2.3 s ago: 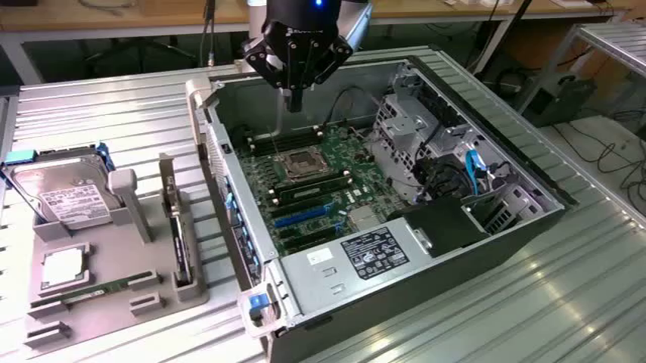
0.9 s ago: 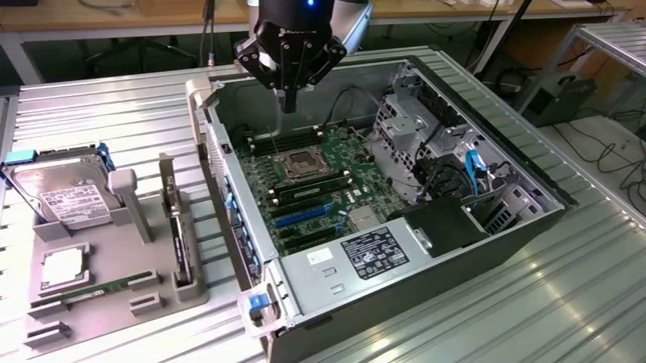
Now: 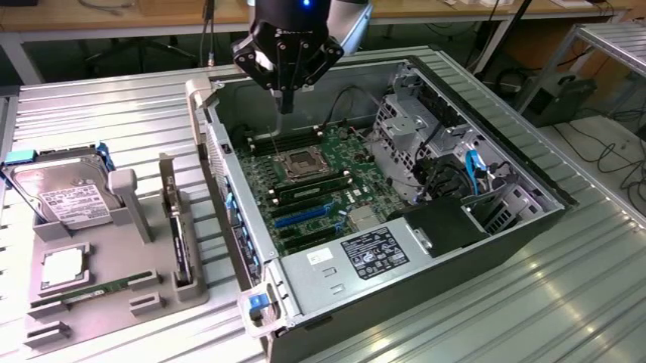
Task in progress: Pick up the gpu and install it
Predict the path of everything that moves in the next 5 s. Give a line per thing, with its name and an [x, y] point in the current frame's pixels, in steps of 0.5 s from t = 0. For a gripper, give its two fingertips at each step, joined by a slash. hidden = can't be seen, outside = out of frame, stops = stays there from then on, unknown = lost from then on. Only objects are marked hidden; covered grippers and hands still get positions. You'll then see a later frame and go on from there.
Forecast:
gripper: [286, 107]/[285, 108] [284, 108]/[284, 108] [281, 108]/[280, 108] [278, 109]/[278, 109] [276, 109]/[275, 109] [273, 109]/[273, 109] [272, 110]/[271, 110] [270, 110]/[269, 110] [267, 110]/[266, 111] [263, 111]/[263, 111] [259, 112]/[259, 112]

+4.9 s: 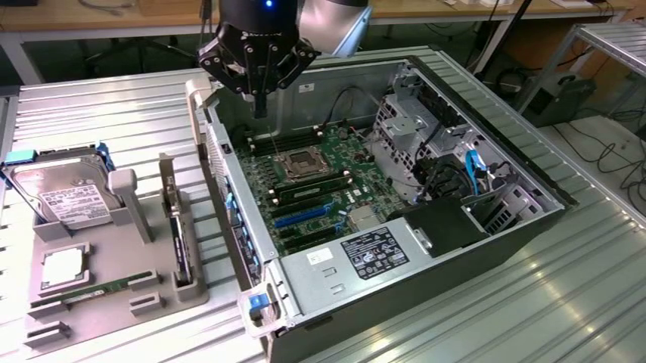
gripper: [260, 112]/[260, 112] [257, 112]/[257, 112] [254, 113]/[254, 113] [252, 113]/[252, 113] [248, 114]/[247, 114] [244, 114]/[243, 114] [240, 115]/[239, 115] [237, 115]/[236, 115] [233, 116]/[233, 116] [230, 116]/[229, 117] [225, 117]/[225, 117]

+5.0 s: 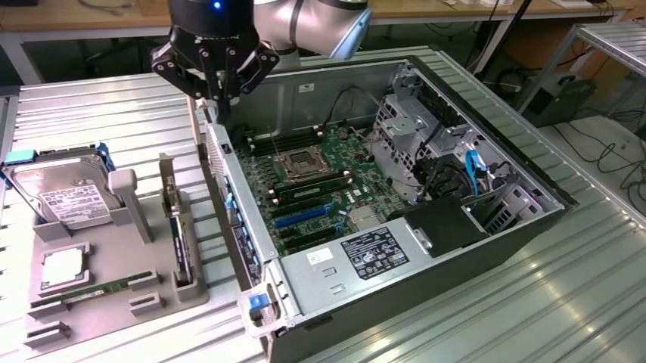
gripper: [225, 117]/[225, 117] [222, 118]/[221, 118] [218, 118]/[217, 118] [215, 119]/[215, 119] [210, 120]/[210, 120] [204, 121]/[203, 121] [199, 121]/[198, 122] [194, 122]/[193, 122] stops

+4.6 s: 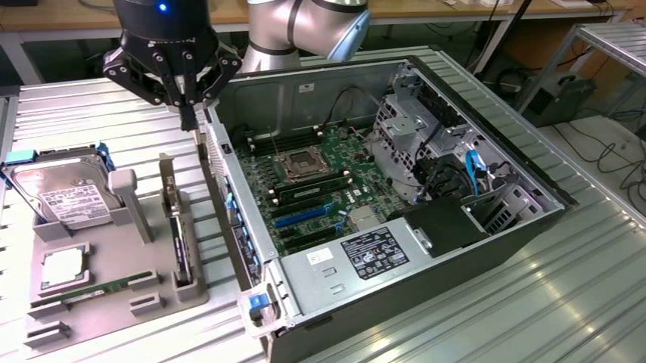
gripper: [191, 123]/[191, 123] [191, 124]/[190, 124] [191, 126]/[190, 126] [191, 128]/[190, 128] [190, 130]/[190, 130] [190, 134]/[189, 134] [191, 138]/[190, 138] [192, 142]/[191, 142] [192, 146]/[192, 146] [193, 149]/[193, 149] [195, 154]/[194, 155]

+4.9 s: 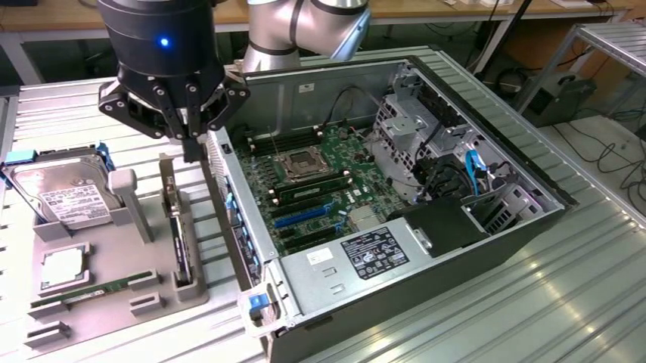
gripper: [195, 154]/[194, 154] [195, 157]/[195, 157] [196, 160]/[195, 160] [196, 164]/[196, 164] [195, 167]/[195, 167] [194, 171]/[194, 171] [194, 172]/[193, 172] [194, 172]/[193, 172] [194, 172]/[193, 172] [203, 170]/[184, 174] [207, 169]/[180, 174]

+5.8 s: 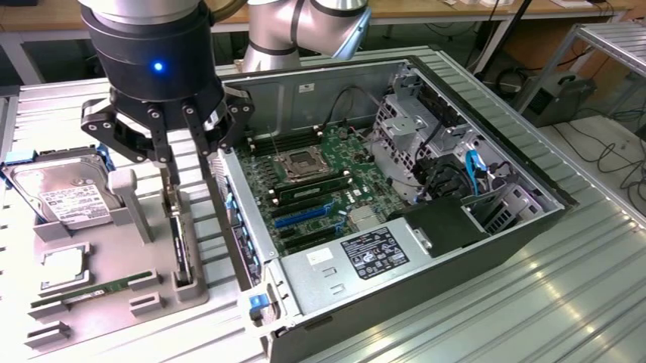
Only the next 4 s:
gripper: [205, 171]/[178, 175] [205, 172]/[178, 177] [205, 173]/[178, 178] [204, 174]/[178, 179] [204, 175]/[177, 180] [202, 176]/[176, 181] [200, 178]/[173, 183] [198, 180]/[172, 185] [197, 182]/[171, 187]

